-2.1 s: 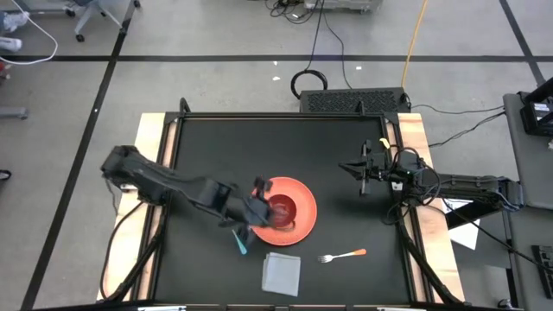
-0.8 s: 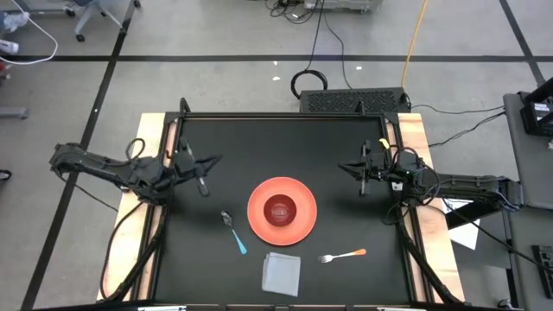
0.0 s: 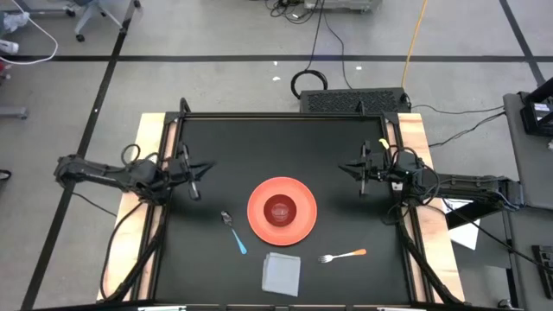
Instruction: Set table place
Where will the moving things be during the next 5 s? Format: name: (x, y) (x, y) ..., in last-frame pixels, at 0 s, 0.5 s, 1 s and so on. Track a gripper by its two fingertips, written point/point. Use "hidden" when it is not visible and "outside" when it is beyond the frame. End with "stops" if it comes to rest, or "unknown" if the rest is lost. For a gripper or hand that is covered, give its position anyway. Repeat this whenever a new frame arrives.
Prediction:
left gripper: (215, 162)/(216, 164) (217, 175)/(218, 177) (219, 186)/(219, 188) (219, 191)/(219, 193) stops
right gripper: (338, 165)/(338, 167) (337, 165)/(337, 167) (337, 165)/(337, 167) (337, 167)/(337, 169) (337, 173)/(337, 175) (338, 183)/(338, 186) (336, 198)/(337, 201) (335, 212)/(336, 217) (342, 235)/(345, 244) (341, 248)/(344, 259) (340, 250)/(343, 262)

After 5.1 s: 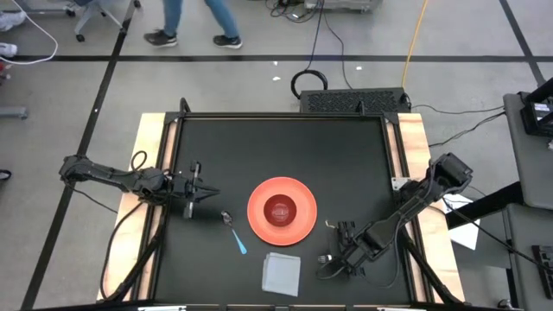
fork with orange handle: (342, 256) (342, 256) (342, 256) (338, 252) (336, 230) (340, 223) (334, 222) (331, 218) stops
right gripper: (340, 251)/(343, 263) (340, 251)/(342, 262) (340, 254)/(340, 258) (337, 251)/(336, 254) (336, 227)/(334, 231) (340, 221)/(337, 223) (335, 220)/(332, 222) (332, 216)/(329, 218) stops

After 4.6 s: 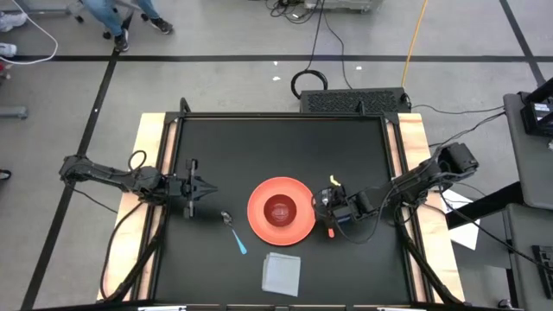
left gripper: (218, 188)/(218, 190) (218, 188)/(218, 190) (218, 188)/(218, 190) (218, 188)/(218, 190) (218, 188)/(218, 190) (218, 188)/(218, 190) (218, 188)/(218, 190) (218, 186)/(218, 188) (218, 175)/(218, 177) (216, 170)/(216, 172) (213, 166)/(213, 168)
right gripper: (330, 213)/(327, 215) (329, 213)/(325, 215) (326, 214)/(322, 216) (326, 214)/(322, 216) (328, 214)/(322, 216) (331, 213)/(320, 217) (335, 213)/(323, 217) (337, 209)/(329, 216) (327, 203)/(326, 211) (342, 192)/(341, 199) (351, 184)/(350, 191)

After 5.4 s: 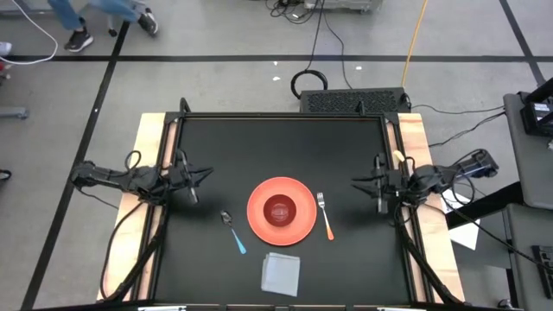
left gripper: (213, 168)/(213, 170) (215, 178)/(215, 181) (215, 179)/(215, 181) (215, 178)/(215, 181) (215, 179)/(215, 182) (217, 181)/(217, 185) (223, 185)/(223, 189) (232, 194)/(232, 196) (235, 209)/(233, 213) (236, 219)/(231, 226) (238, 226)/(230, 234)

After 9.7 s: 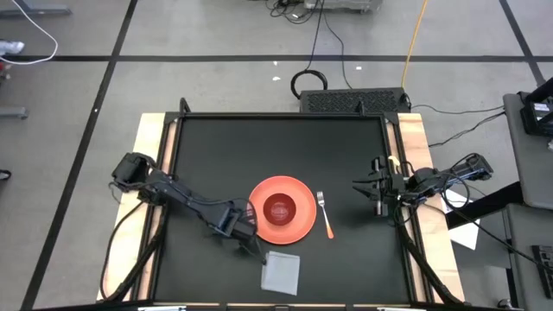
spoon with blue handle: hidden (243, 235) (269, 229) (295, 216) (293, 211) (290, 207) (287, 206) (288, 207) (289, 210) stops
left gripper: (236, 232)/(232, 234) (244, 233)/(241, 236) (268, 227)/(266, 230) (293, 213)/(292, 217) (290, 209)/(289, 212) (288, 205)/(287, 208) (285, 204)/(285, 207) (285, 205)/(285, 209) (287, 208)/(286, 212) stops

